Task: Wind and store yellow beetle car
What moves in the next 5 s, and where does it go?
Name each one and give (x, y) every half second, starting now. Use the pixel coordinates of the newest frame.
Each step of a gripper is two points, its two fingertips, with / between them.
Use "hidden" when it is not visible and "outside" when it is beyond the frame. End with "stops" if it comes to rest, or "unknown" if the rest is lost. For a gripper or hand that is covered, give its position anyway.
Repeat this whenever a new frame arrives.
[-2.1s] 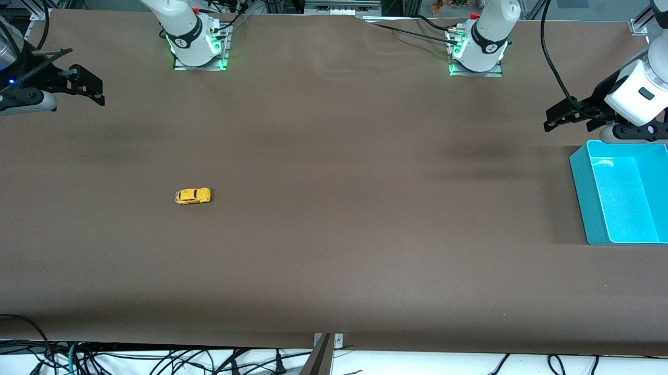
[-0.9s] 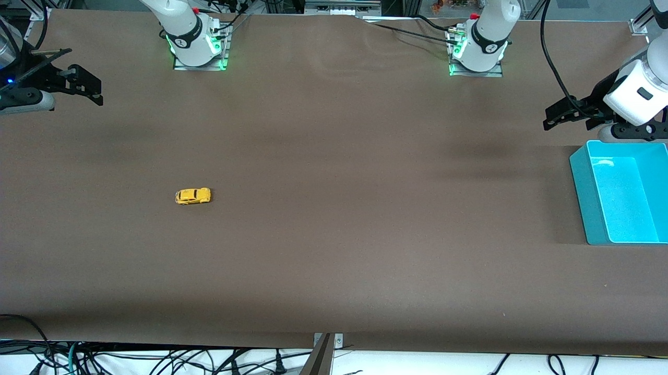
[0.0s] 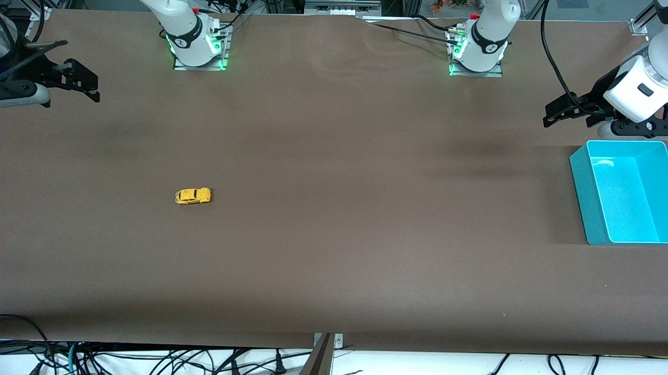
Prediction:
robot's right gripper: (51, 104)/(96, 99) (60, 114)/(104, 108) (77, 124)/(117, 118) (77, 123)/(118, 118) (80, 120)/(120, 114) (113, 140)/(147, 124) (150, 174)/(170, 149) (180, 189)/(187, 162) (189, 201)/(191, 176) (188, 206)/(189, 181) (191, 201)/(191, 189)

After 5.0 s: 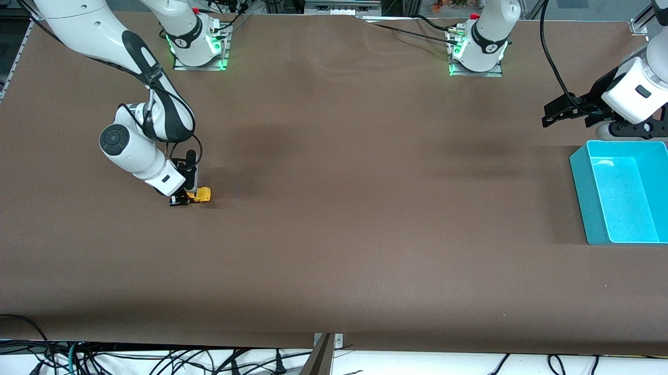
yellow beetle toy car: (193, 195) (198, 194) (199, 194) (189, 195) (176, 196) (158, 197) (144, 194) (130, 192) (193, 187) (280, 181) (367, 174)
robot's right gripper: (191, 201)/(191, 189) (196, 201)/(197, 189) (197, 201)/(198, 189) (187, 202)/(188, 190) (173, 203)/(174, 191) (154, 203)/(155, 191) (129, 200)/(130, 189) (123, 199)/(124, 187) (118, 204)/(120, 181) (97, 207)/(103, 179) (87, 194)/(105, 163)

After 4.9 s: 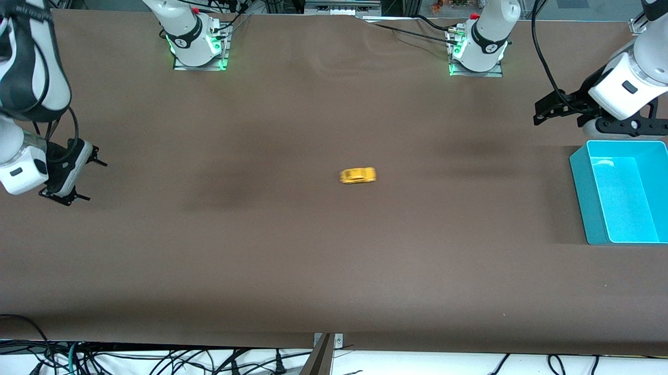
yellow beetle toy car: (358, 175) (442, 169) (503, 163) (519, 162) (519, 162) (519, 162) (519, 162) (519, 162) (519, 162) (519, 163) (525, 166)
robot's left gripper: (537, 120)/(576, 122) (530, 117)/(570, 121) (522, 113)/(560, 124) (541, 115)/(573, 138) (560, 126)/(580, 157) (548, 135)/(559, 165) (540, 141)/(548, 169) (520, 145)/(525, 170) (519, 148)/(524, 173) (517, 156)/(519, 169) (524, 159)/(526, 172)
robot's right gripper: (88, 197)/(104, 166) (80, 171)/(109, 144) (75, 145)/(114, 128) (64, 119)/(106, 110) stops

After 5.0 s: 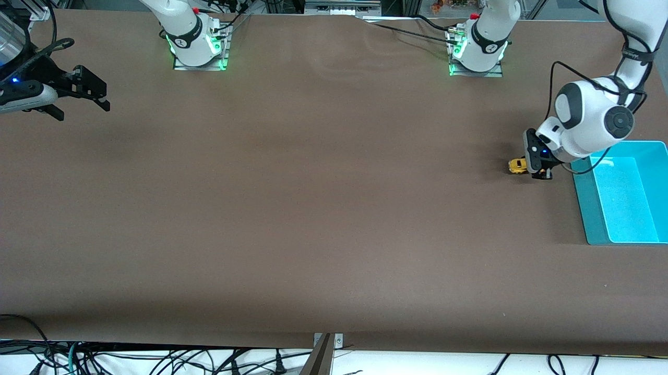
yellow beetle toy car: (525, 166) (566, 170) (614, 173) (630, 179) (615, 181) (615, 182) (615, 182) (615, 182) hidden (615, 182) (615, 182)
robot's left gripper: (525, 160)/(526, 172) (556, 165)/(558, 179) (618, 164)/(621, 178) (626, 173)/(628, 186) (615, 174)/(617, 189) (647, 165)/(650, 194) (665, 159)/outside (604, 166)/(613, 199) (561, 160)/(575, 191) (531, 137)/(560, 161) (540, 143)/(576, 159)

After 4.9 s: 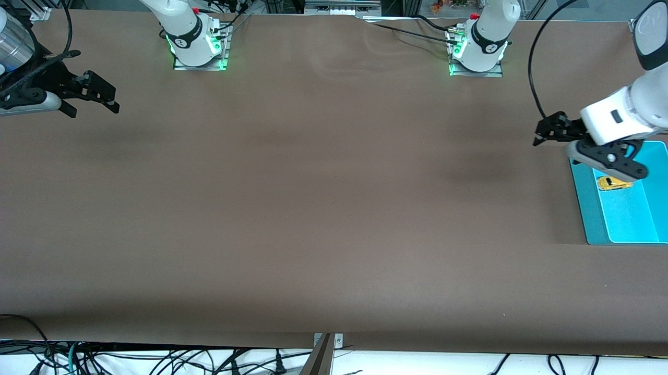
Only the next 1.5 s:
robot's left gripper: (537, 142)/(572, 159) (529, 134)/(566, 140) (532, 138)/(569, 142) (538, 138)/(575, 142)

